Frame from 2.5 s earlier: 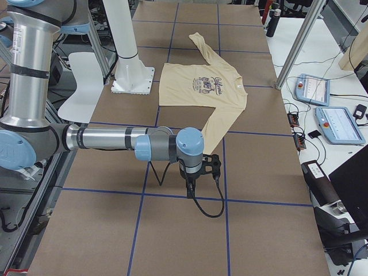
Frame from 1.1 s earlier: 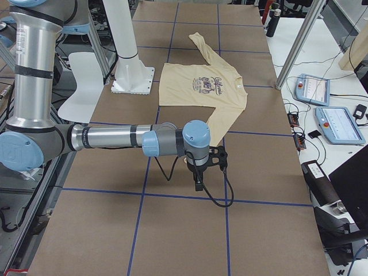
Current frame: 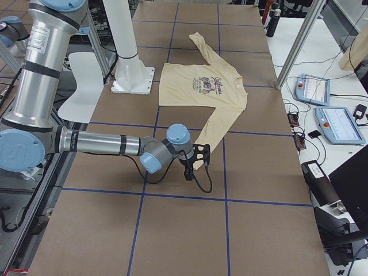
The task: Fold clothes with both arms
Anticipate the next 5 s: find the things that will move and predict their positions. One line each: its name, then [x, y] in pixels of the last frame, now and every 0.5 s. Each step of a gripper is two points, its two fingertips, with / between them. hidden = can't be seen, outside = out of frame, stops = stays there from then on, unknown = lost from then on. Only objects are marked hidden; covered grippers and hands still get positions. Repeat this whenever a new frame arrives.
pale yellow long-sleeve shirt: [207, 92] [207, 92] [207, 92] [207, 92] [207, 92] [207, 92] [207, 91] [207, 89] [207, 87] [206, 84] [205, 83]
robot's right gripper: [193, 160]/[192, 177] [197, 158]/[196, 171] [196, 161]/[195, 170] [196, 163]/[196, 170] [196, 165]/[196, 170] [198, 160]/[198, 161] [206, 140]/[206, 140] [226, 110]/[226, 110] [234, 74]/[234, 75] [233, 54]/[233, 54] [232, 42]/[232, 42]

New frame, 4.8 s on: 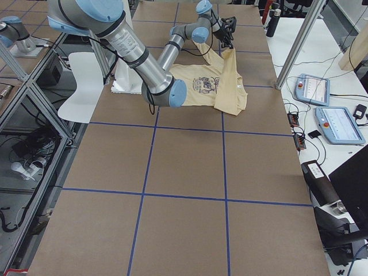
robot's left gripper: outside outside outside outside [212, 4]/[205, 7] [203, 15]/[196, 19] [197, 22]/[190, 26] [194, 28]/[188, 33] [194, 30]/[189, 35] [194, 32]/[189, 37] [194, 33]/[189, 37]
robot's right gripper: [232, 48]/[232, 48] [229, 42]/[229, 42] [229, 33]/[227, 40] [234, 34]/[230, 44] [235, 61]/[233, 72] [227, 97]/[229, 109] [215, 127]/[219, 142] [213, 131]/[217, 147] stops

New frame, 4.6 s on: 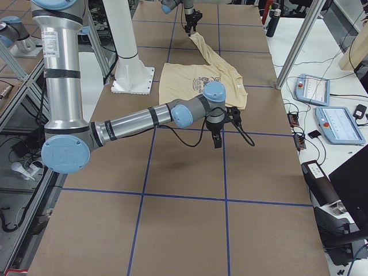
robot's left gripper: [194, 32]/[189, 37] [193, 34]/[189, 38] [192, 35]/[188, 38] [192, 36]/[189, 38] [191, 37]/[190, 37] [191, 35]/[191, 35] [198, 34]/[198, 35] [206, 35]/[205, 35] [217, 42]/[217, 43] [219, 63]/[219, 63] [216, 74]/[216, 81]

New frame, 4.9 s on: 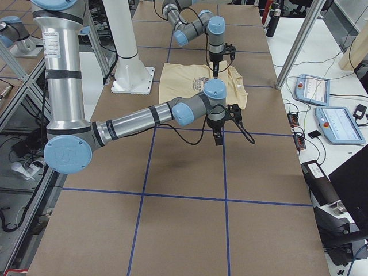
robot's left gripper: [216, 74]/[216, 79] [216, 73]/[215, 82] [209, 63]/[206, 70] [198, 49]/[194, 55] [184, 52]/[181, 56] [173, 58]/[171, 62] [168, 62]/[167, 65] [166, 63]/[164, 66] stops
robot's right gripper: [214, 129]/[218, 144] [215, 126]/[218, 142] [210, 113]/[211, 128] [194, 99]/[192, 112] [178, 94]/[175, 106] [175, 94]/[172, 106] [175, 94]/[172, 106] [175, 94]/[172, 106] [174, 94]/[171, 106] [172, 94]/[168, 105] [166, 95]/[163, 106]

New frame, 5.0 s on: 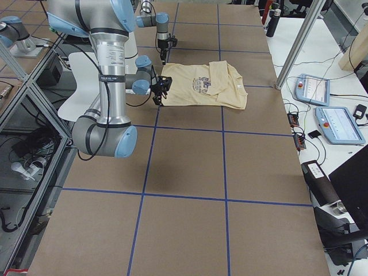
pale yellow long-sleeve shirt: [202, 85] [202, 85] [202, 85] [202, 85] [199, 84] [194, 82] [190, 80] [193, 80] [198, 81] stops
robot's left gripper: [164, 65]/[164, 65] [164, 65]/[164, 65] [164, 65]/[164, 65] [164, 65]/[164, 65] [163, 63]/[163, 63] [151, 44]/[151, 44] [159, 41]/[159, 41] [187, 43]/[187, 43] [202, 48]/[202, 48] [210, 58]/[210, 58] [211, 57]/[211, 59]
robot's right gripper: [166, 95]/[163, 106] [163, 100]/[161, 106] [163, 102]/[161, 107] [162, 104]/[162, 105] [163, 98]/[163, 99] [154, 76]/[154, 76] [161, 71]/[161, 71] [190, 75]/[190, 75] [209, 84]/[209, 84] [220, 92]/[219, 92] [224, 93]/[223, 96]

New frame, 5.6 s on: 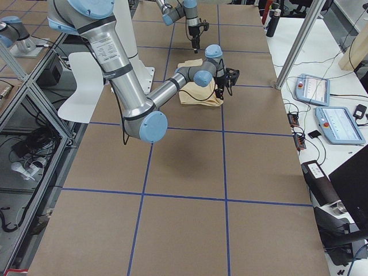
pale yellow long-sleeve shirt: [200, 83] [200, 83] [200, 83] [202, 82] [205, 80] [208, 77] [221, 73] stops
robot's left gripper: [199, 50]/[197, 54] [185, 59]/[182, 64] [182, 64]/[181, 67] [181, 66]/[181, 66] [188, 62]/[188, 62] [216, 58]/[216, 58] [239, 57]/[239, 57] [242, 51]/[239, 55] [235, 45]/[230, 50] [232, 46]/[226, 50] [232, 45]/[227, 49]
robot's right gripper: [227, 88]/[222, 99] [227, 89]/[222, 100] [227, 89]/[222, 100] [227, 89]/[222, 100] [226, 89]/[221, 100] [225, 89]/[220, 100] [225, 88]/[220, 100] [225, 85]/[220, 96] [223, 75]/[219, 85] [216, 71]/[215, 79] [211, 77]/[214, 83]

